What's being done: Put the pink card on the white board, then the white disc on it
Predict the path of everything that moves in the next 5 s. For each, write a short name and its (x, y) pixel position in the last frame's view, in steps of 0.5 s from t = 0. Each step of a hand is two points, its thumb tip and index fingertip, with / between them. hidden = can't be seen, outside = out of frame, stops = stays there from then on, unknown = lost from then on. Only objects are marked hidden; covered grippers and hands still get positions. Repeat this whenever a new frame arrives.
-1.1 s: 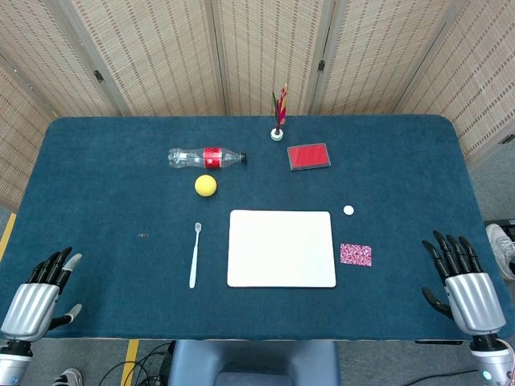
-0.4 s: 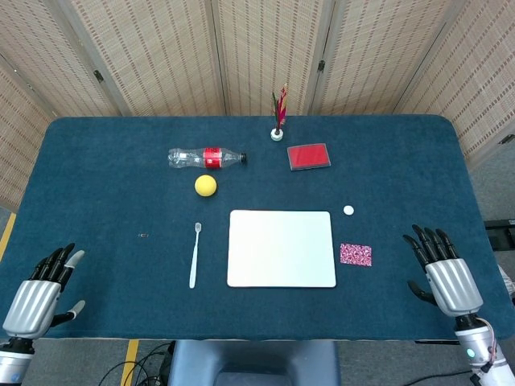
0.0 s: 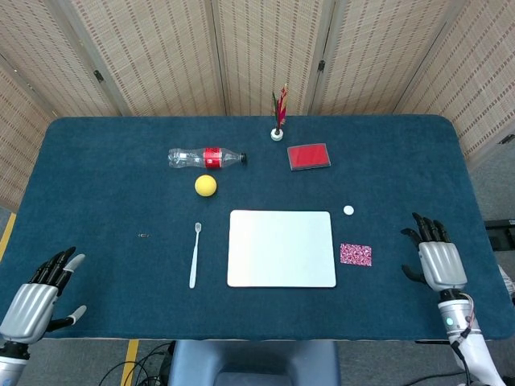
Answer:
pink patterned card: (356, 255) (356, 255) (356, 255) (356, 255) (356, 255) (354, 254) (350, 251) (323, 248) (311, 244) stops
left robot hand: (85, 307)/(83, 256) (78, 309)/(75, 256) (76, 309)/(72, 255) (75, 310)/(71, 257) (74, 310)/(70, 257) (73, 309)/(68, 256) (72, 309)/(67, 256) (70, 308)/(64, 254) (66, 306)/(59, 253) (66, 306)/(60, 253) (69, 305)/(64, 252)
right robot hand: (403, 267)/(402, 232) (381, 265)/(379, 236) (364, 264)/(361, 234) (362, 266)/(359, 237) (360, 268)/(356, 239) (358, 267)/(354, 239) (357, 265)/(352, 238) (328, 257)/(325, 239) (316, 253)/(310, 233) (329, 249)/(319, 214) (359, 229)/(354, 200)

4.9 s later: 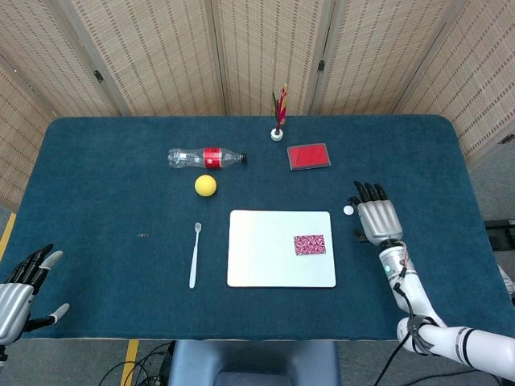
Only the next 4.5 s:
small white disc: (348, 210) (348, 210) (348, 210) (348, 210) (348, 210) (342, 211) (329, 224) (315, 239) (313, 243) (313, 244)
right robot hand: (355, 232)/(349, 201) (367, 221)/(366, 196) (354, 222)/(352, 199) (348, 218)/(347, 202) (349, 217)/(348, 203) (343, 218)/(342, 204) (332, 231)/(328, 217) (319, 246)/(314, 232) (318, 250)/(306, 224) (333, 249)/(321, 215)

